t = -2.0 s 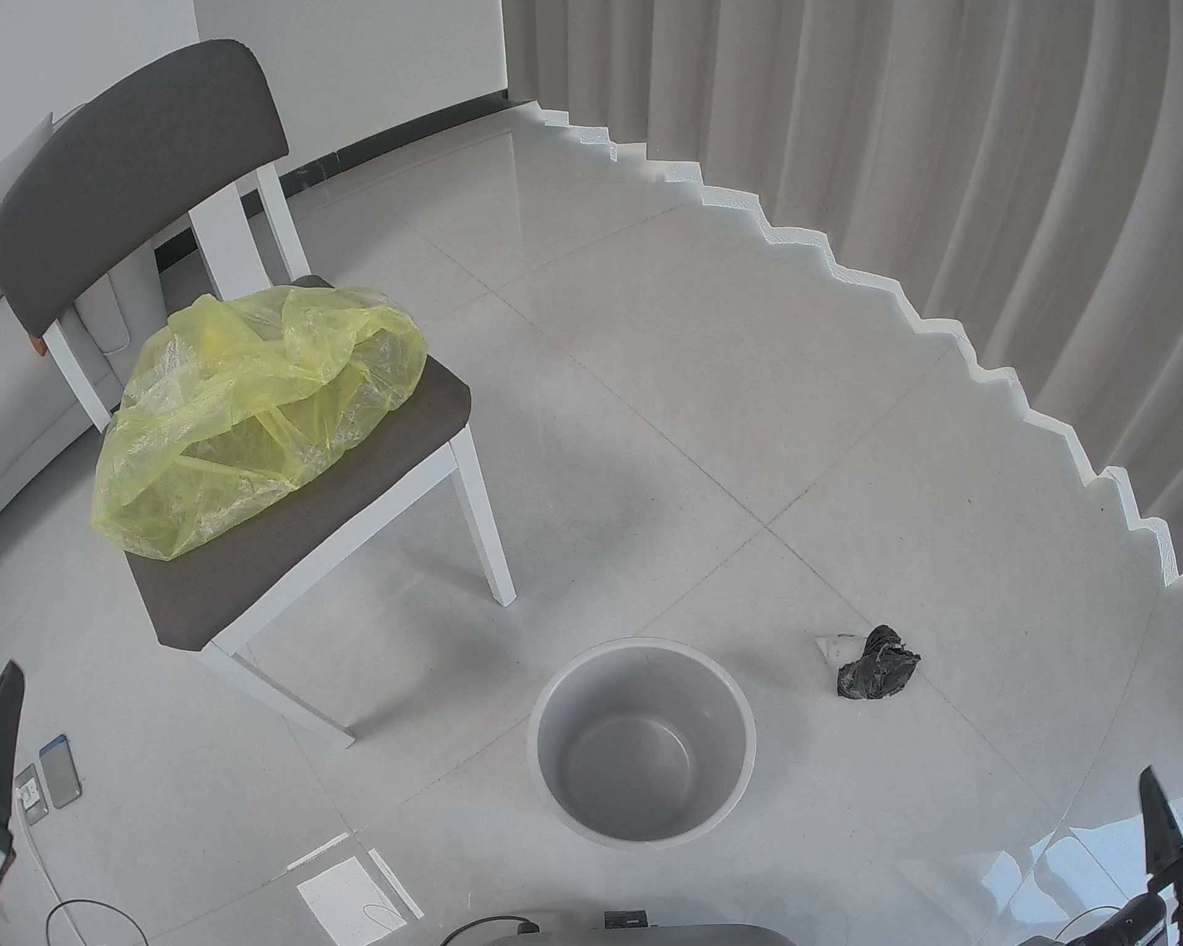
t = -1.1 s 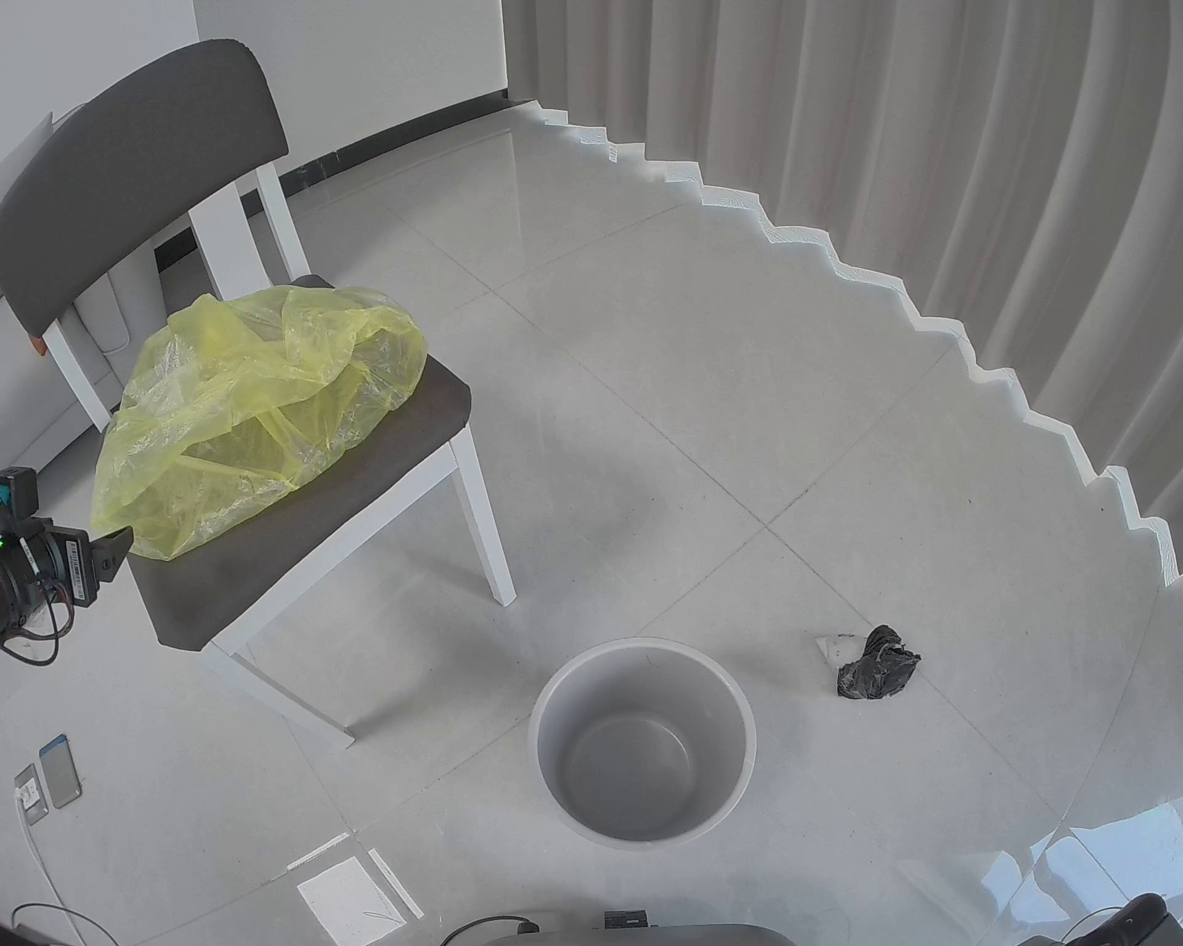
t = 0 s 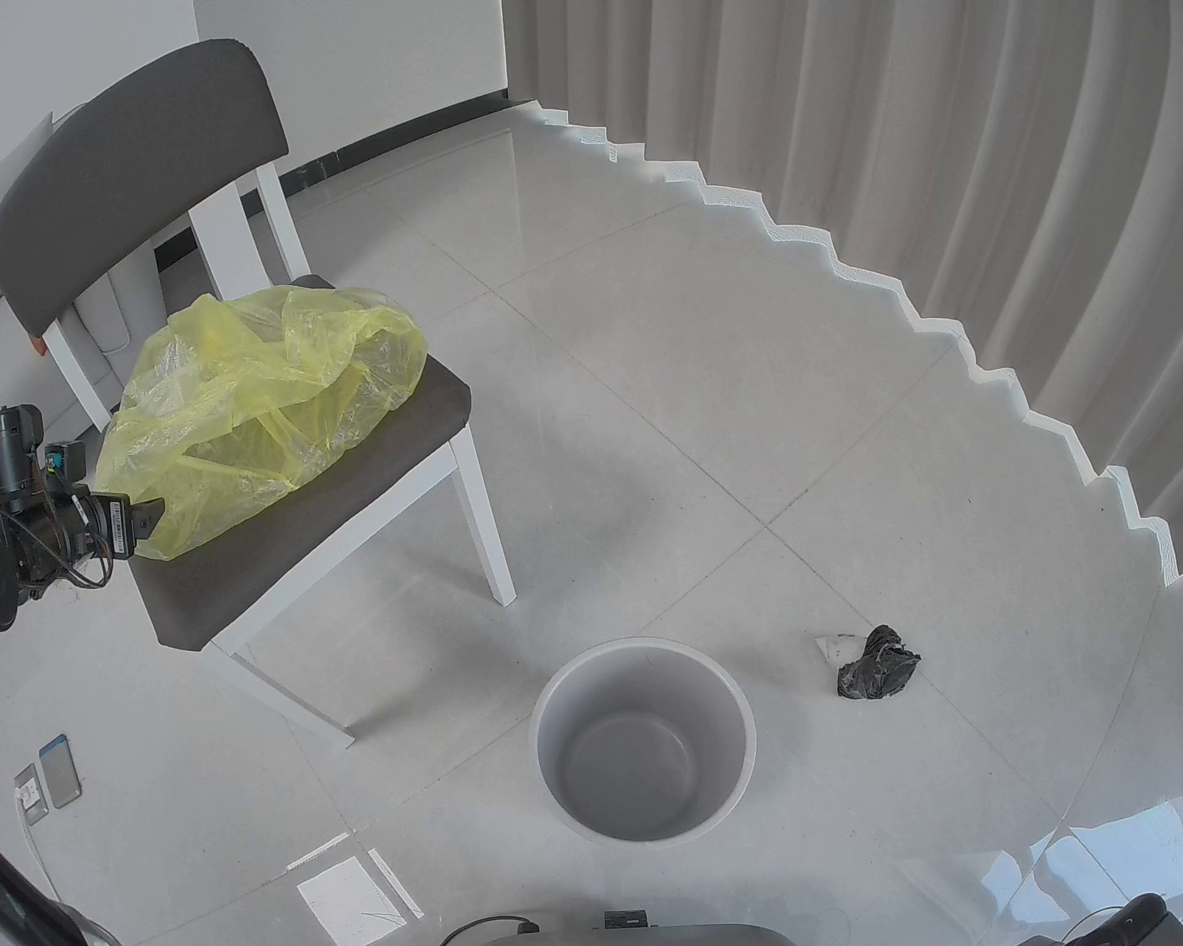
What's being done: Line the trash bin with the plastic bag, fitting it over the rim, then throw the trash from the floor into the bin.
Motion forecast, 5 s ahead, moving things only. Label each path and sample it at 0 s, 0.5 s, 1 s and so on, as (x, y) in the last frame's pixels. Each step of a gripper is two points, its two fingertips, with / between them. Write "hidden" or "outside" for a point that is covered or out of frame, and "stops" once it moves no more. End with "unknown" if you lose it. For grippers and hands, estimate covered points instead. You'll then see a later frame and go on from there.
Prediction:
yellow plastic bag: (257, 410) (258, 376) (259, 341) (287, 330) (333, 310) (335, 316) (335, 306) (353, 267) (362, 254) (360, 260) (342, 273)
robot's left gripper: (90, 504)/(161, 511) (117, 505)/(121, 505) (119, 372)/(122, 373) (91, 211)/(94, 215) (76, 175)/(78, 182) (71, 132)/(72, 138) (89, 79)/(90, 85) (97, 51)/(98, 56) (91, 45)/(93, 50) (87, 48)/(88, 53) (72, 45)/(73, 50)
robot's right gripper: outside outside outside (1178, 376)/outside (1089, 340)/(1128, 334) (979, 354)/(1028, 337) (876, 379)/(939, 343) (733, 399)/(846, 352) (616, 441)/(753, 382) (626, 403)/(763, 350) (564, 364)/(707, 322)

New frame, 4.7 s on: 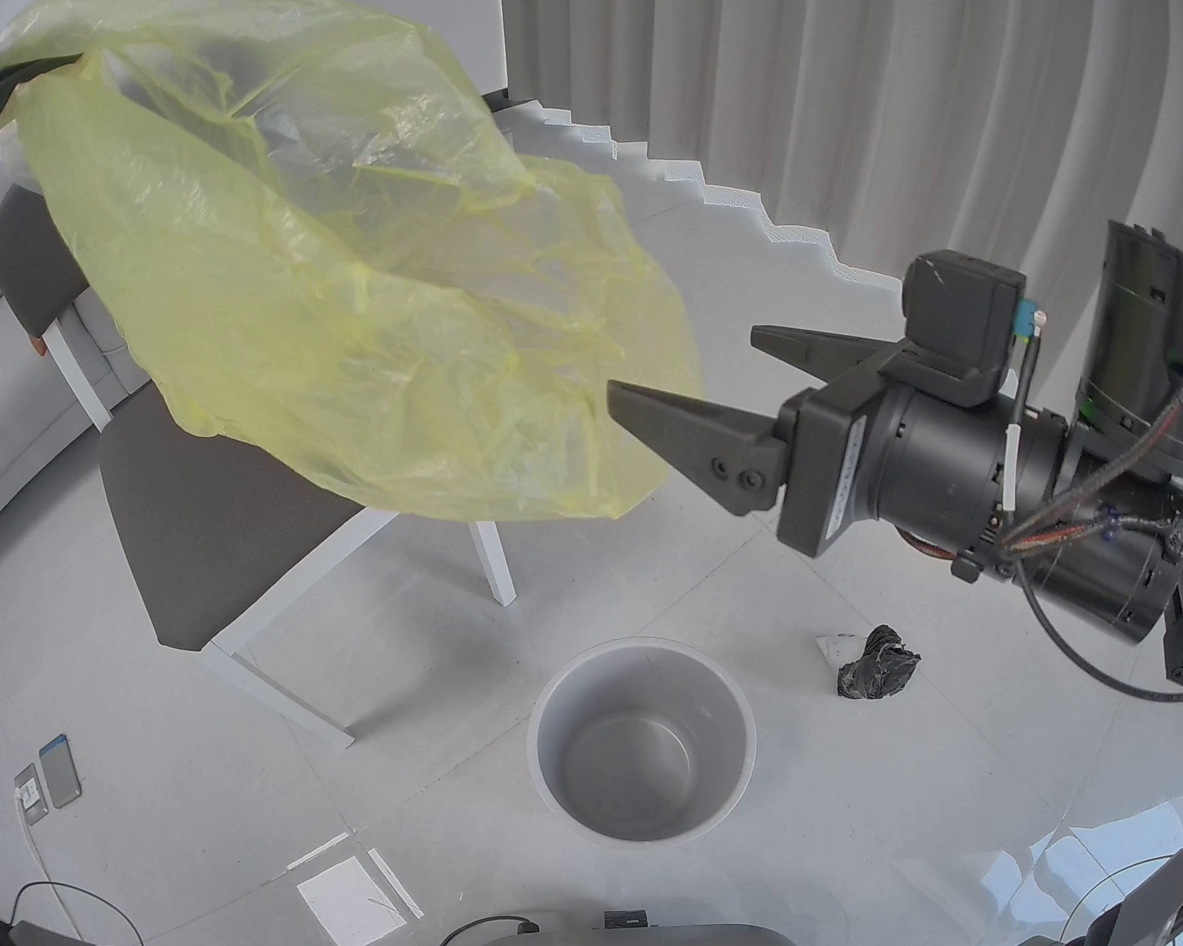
yellow plastic bag: (359, 262) (331, 281) (324, 296) (331, 308) (397, 397) (500, 540) (608, 683) (662, 723) (678, 752) (681, 794) (677, 796)
robot's left gripper: (81, 49)/(82, 53) (69, 42)/(70, 46) (63, 43)/(64, 47) (72, 60)/(74, 63) (136, 202)/(138, 205) (254, 517)/(258, 522) (405, 680)/(410, 685) (520, 726)/(525, 729) (554, 750)/(559, 753) (539, 829)/(543, 832) (542, 834)/(546, 836)
robot's right gripper: (616, 382)/(755, 334) (532, 374)/(674, 330) (489, 406)/(622, 360) (579, 429)/(587, 426) (664, 454)/(671, 452) (762, 512)/(768, 510) (848, 606)/(853, 604) (827, 623)/(833, 621) (821, 657)/(826, 656) (845, 709)/(850, 708) (835, 717)/(840, 716)

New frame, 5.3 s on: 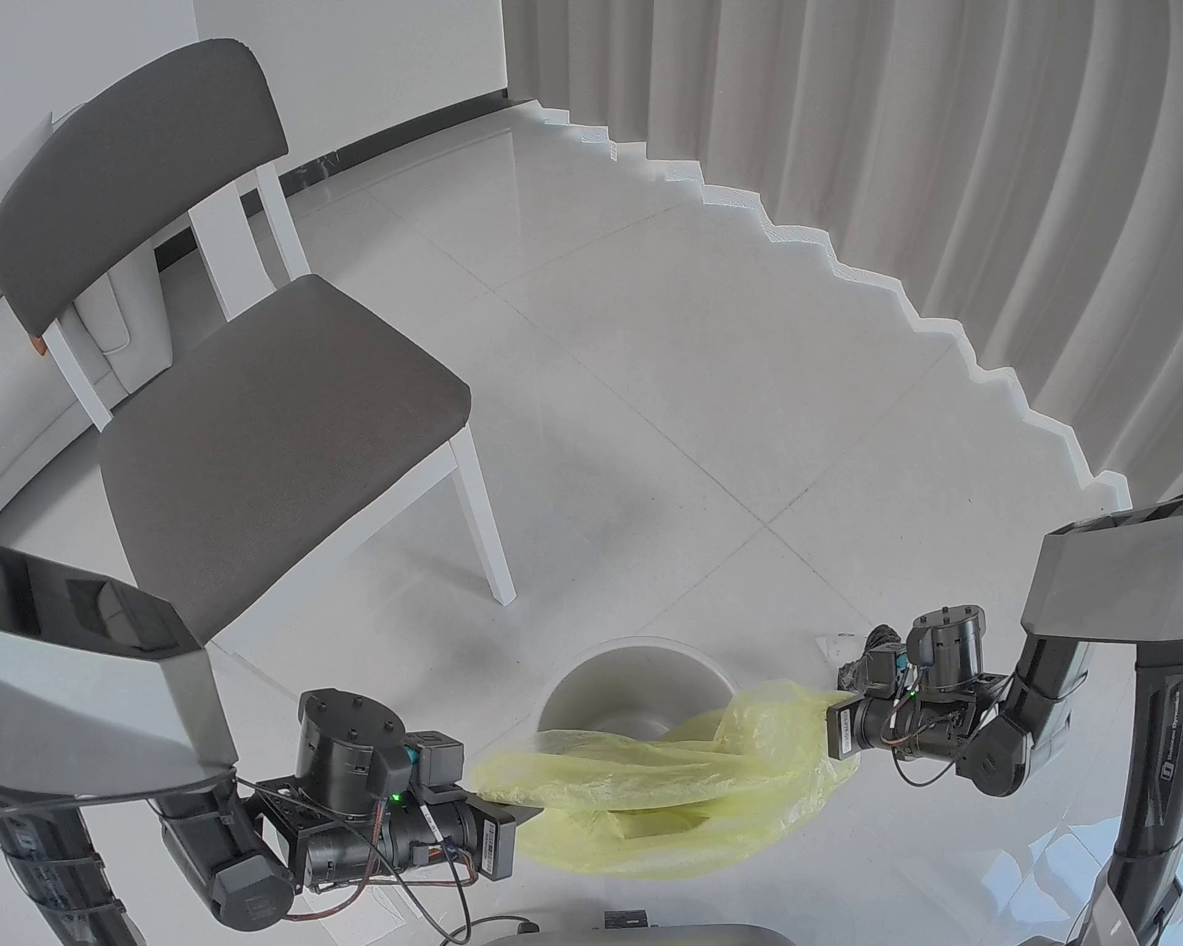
yellow plastic bag: (673, 785) (656, 762) (655, 759) (657, 765) (656, 766) (644, 771) (631, 775) (624, 773) (625, 771) (626, 767) (628, 758)
robot's left gripper: (539, 804)/(543, 807) (514, 786)/(518, 788) (521, 761)/(525, 763) (526, 751)/(530, 752) (520, 750)/(524, 752) (511, 769)/(515, 771) (498, 787)/(502, 788) (479, 759)/(553, 789) (457, 759)/(537, 791) (435, 742)/(518, 774) (418, 743)/(501, 775)
robot's right gripper: (816, 705)/(821, 704) (807, 704)/(811, 702) (800, 703)/(804, 701) (784, 732)/(849, 698) (799, 720)/(868, 676) (752, 731)/(825, 672) (699, 767)/(771, 689) (651, 773)/(722, 691) (623, 780)/(686, 702) (609, 777)/(660, 701) (627, 712)/(629, 707)

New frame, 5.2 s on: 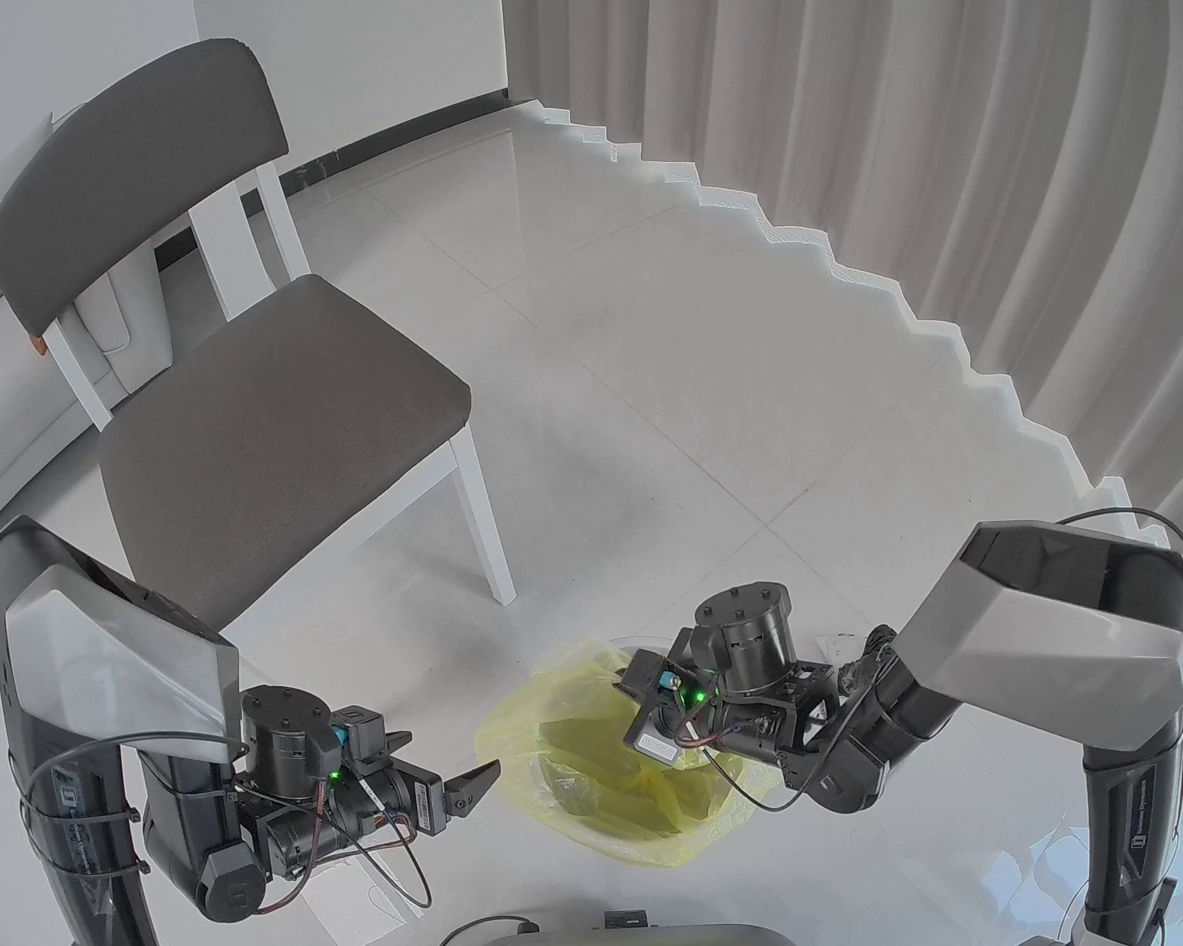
yellow plastic bag: (628, 754) (632, 744) (636, 734) (638, 729) stops
robot's left gripper: (413, 741)/(497, 772) (394, 747)/(477, 776) (380, 758)/(463, 785) (383, 760)/(466, 787) (418, 727)/(502, 756) (471, 702)/(555, 736) (491, 722)/(574, 756) (487, 732)/(569, 767) (491, 719)/(573, 753) (488, 693)/(564, 716) (462, 681)/(537, 698)
robot's right gripper: (617, 680)/(619, 675) (615, 614)/(618, 609) (612, 569)/(614, 565) (593, 605)/(622, 554) (606, 616)/(657, 537) (679, 686)/(736, 597) (716, 720)/(775, 633) (716, 711)/(754, 656) (752, 662)/(755, 658) (758, 665)/(761, 662) (760, 667)/(763, 664)

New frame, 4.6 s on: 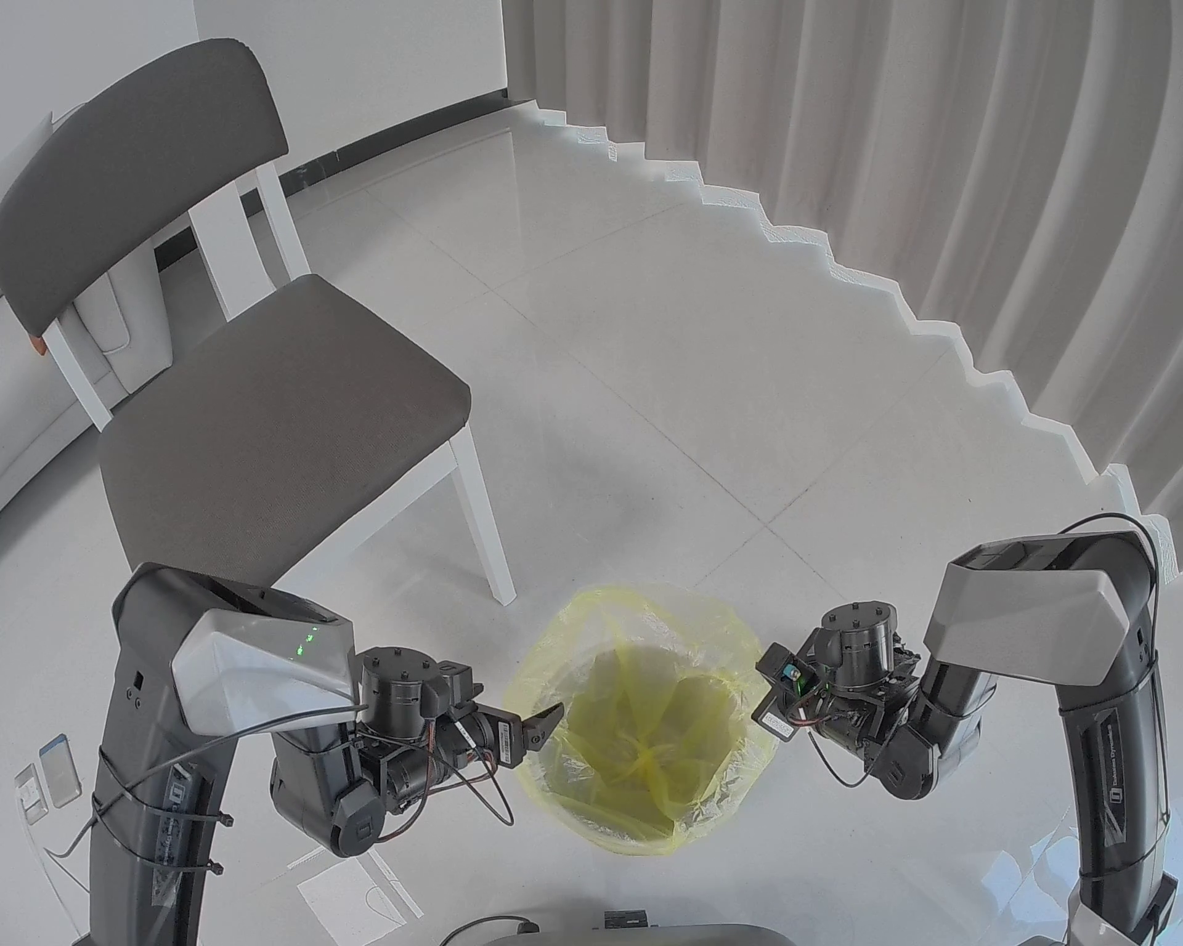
yellow plastic bag: (643, 719) (643, 724) (641, 732) (640, 739) stops
robot's left gripper: (484, 691)/(560, 713) (465, 682)/(539, 700) (505, 697)/(509, 698) (504, 705)/(508, 706) (498, 718)/(502, 719) (494, 717)/(498, 718) (496, 718)/(500, 719) (461, 712)/(525, 732) (439, 709)/(511, 729) (409, 681)/(484, 700) (404, 667)/(481, 687)
robot's right gripper: (761, 663)/(763, 659) (760, 668)/(763, 665) (759, 668)/(761, 665) (763, 680)/(766, 677) (762, 685)/(765, 681) (764, 686)/(766, 682) (764, 704)/(813, 639) (790, 648)/(855, 586) (726, 627)/(807, 590) (659, 765)/(729, 696) (682, 809)/(740, 737)

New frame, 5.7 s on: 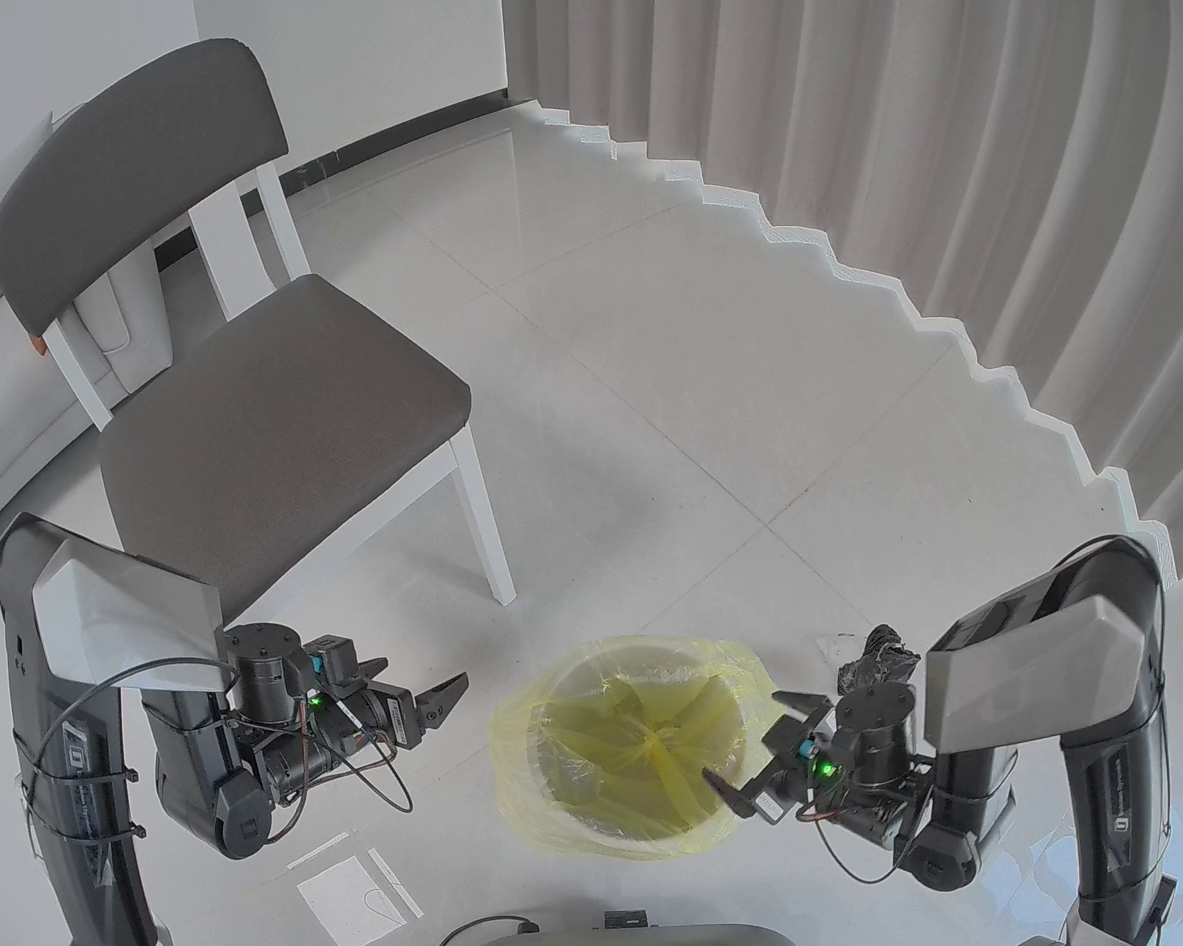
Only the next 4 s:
crumpled black plastic trash: (874, 663) (874, 663) (874, 663) (874, 663) (873, 664) (873, 665) (878, 667) (875, 605) (799, 623)
robot's left gripper: (390, 666)/(466, 684) (389, 636)/(466, 656) (383, 639)/(460, 659) (381, 652)/(459, 674) (381, 652)/(459, 674) (385, 652)/(463, 675) (387, 658)/(466, 681) (368, 653)/(448, 671) (353, 655)/(437, 675)
robot's right gripper: (707, 770)/(774, 699) (826, 656)/(895, 608) (850, 624)/(913, 592) (849, 639)/(907, 612) (854, 650)/(909, 627) (883, 648)/(886, 647) (899, 633)/(902, 631) (909, 561)/(913, 558) (826, 591)/(831, 586)

